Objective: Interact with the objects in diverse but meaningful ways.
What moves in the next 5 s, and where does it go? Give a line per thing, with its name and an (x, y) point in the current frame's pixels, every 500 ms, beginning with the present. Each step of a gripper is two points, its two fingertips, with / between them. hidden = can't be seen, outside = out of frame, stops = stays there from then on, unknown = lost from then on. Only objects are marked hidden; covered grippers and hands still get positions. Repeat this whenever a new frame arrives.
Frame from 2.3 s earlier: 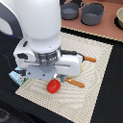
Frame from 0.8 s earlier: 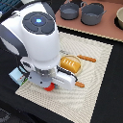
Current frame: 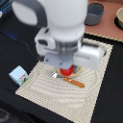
red tomato: (66, 69) (81, 49) (91, 33) (92, 26) (85, 30) (79, 35) (76, 38) (73, 41) stops
gripper: (63, 66)/(70, 68) (76, 44)/(84, 43) (87, 29)/(93, 27) (88, 22)/(93, 20) (79, 28)/(83, 26) (71, 36)/(75, 34) (70, 38)/(74, 36) (68, 31)/(73, 29) (63, 26)/(67, 24) (56, 26)/(60, 24) (51, 28)/(54, 25)

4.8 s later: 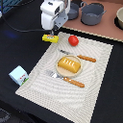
yellow butter box: (50, 38) (50, 38) (50, 38) (50, 38) (51, 38) (51, 37) (49, 36) (46, 41) (43, 49) (42, 55) (42, 57)
gripper: (53, 27)/(56, 25) (48, 30)/(51, 27) (48, 31)/(51, 29) (50, 34)/(51, 31) (49, 36)/(51, 33) (49, 35)/(51, 32) (45, 35)/(48, 31) (42, 39)/(45, 36) (38, 50)/(41, 46) (38, 55)/(41, 51) (38, 55)/(41, 51)

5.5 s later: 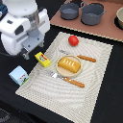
light blue milk carton: (19, 76) (19, 76) (19, 76) (19, 76) (19, 76) (19, 76) (19, 77) (17, 79) (20, 80) (26, 79) (33, 78)
gripper: (30, 49)/(34, 45) (21, 48)/(26, 44) (9, 58)/(14, 53) (5, 65)/(11, 60) (11, 67)/(16, 62) (15, 73)/(19, 68) (15, 81)/(19, 76) (16, 81)/(20, 76) (18, 83)/(22, 78) (22, 79)/(27, 74) (32, 81)/(36, 75)

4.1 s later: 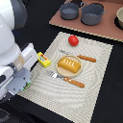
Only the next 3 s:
light blue milk carton: (21, 81) (27, 79) (35, 80) (43, 86) (45, 88) (47, 90) (48, 92)
gripper: (19, 83)/(23, 78) (24, 79)/(29, 73) (33, 82)/(38, 76) (41, 89)/(46, 83) (44, 92)/(49, 86) (46, 91)/(50, 86) (47, 93)/(51, 87)

